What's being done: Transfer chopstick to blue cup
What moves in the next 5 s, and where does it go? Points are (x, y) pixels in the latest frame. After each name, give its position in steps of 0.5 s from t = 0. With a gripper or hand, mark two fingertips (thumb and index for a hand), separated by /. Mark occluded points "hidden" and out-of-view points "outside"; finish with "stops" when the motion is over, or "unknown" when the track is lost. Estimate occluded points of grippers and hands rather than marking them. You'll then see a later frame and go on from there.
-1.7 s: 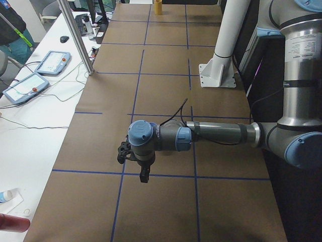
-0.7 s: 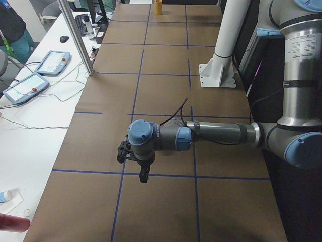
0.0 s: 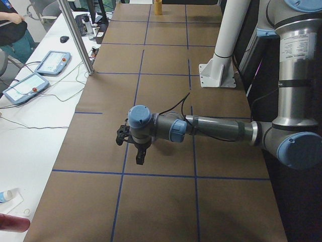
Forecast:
blue cup: (152, 133) (152, 133) (152, 133) (152, 133) (152, 131) (152, 108) (152, 79) (154, 71) (157, 67) stops
hand on the left: (24, 19)/(20, 23) (10, 43)/(7, 45) outside outside (11, 56)/(9, 59) (11, 56)/(9, 59) (11, 55)/(9, 58) (9, 54)/(7, 57) (8, 53)/(6, 57) (6, 53)/(5, 56) (5, 52)/(3, 55)
robot's left gripper: (142, 162)/(146, 145) (147, 142)/(149, 128) (150, 141)/(152, 127) (150, 144)/(152, 131) (150, 135)/(150, 134) (147, 109)/(147, 109) (152, 78)/(152, 78) (156, 69)/(156, 68) (158, 70)/(158, 69) (158, 71)/(158, 69) (158, 72)/(157, 63)

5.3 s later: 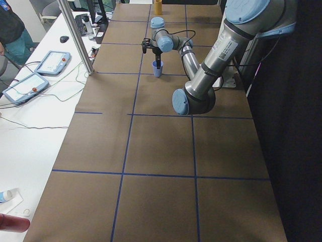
hand on the left: (4, 51)/(2, 54) (12, 51)/(10, 55) (10, 55)/(8, 59) outside outside outside outside outside outside outside outside
robot's left gripper: (158, 69)/(158, 60) (150, 74)/(152, 65) (137, 83)/(142, 73) (126, 91)/(132, 81) (124, 94)/(130, 83) (124, 94)/(130, 83) (124, 93)/(130, 83) (124, 93)/(131, 82) (124, 93)/(131, 82) (125, 94)/(132, 83) (125, 100)/(132, 89)

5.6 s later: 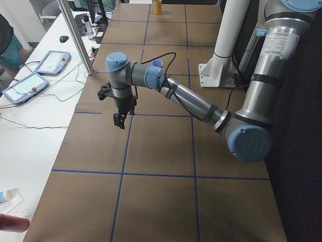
pink chopstick: hidden hidden (154, 44) (154, 50) (154, 57) (153, 61) stops
robot's left gripper: (123, 129)/(132, 116) (127, 162)/(136, 147) (128, 167)/(136, 151) (127, 166)/(135, 151) (126, 165)/(135, 150) (126, 164)/(134, 149) (128, 163)/(136, 148) (128, 163)/(136, 147) (128, 163)/(136, 147) (132, 171)/(139, 155) (138, 179)/(143, 161)
robot's right gripper: outside (144, 4)/(145, 4) (147, 29)/(147, 29) (148, 44)/(148, 43) (149, 48)/(149, 47) (149, 48)/(150, 42) (152, 29)/(153, 23) (152, 6)/(151, 0) outside outside (160, 1)/outside

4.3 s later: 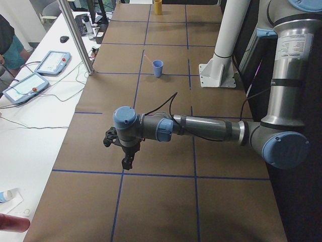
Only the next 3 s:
robot's left gripper: (130, 167)/(137, 151) (136, 177)/(141, 160) (139, 180)/(143, 161) (137, 180)/(141, 161) stops
robot's right gripper: outside (159, 1)/outside (161, 2)/outside stops

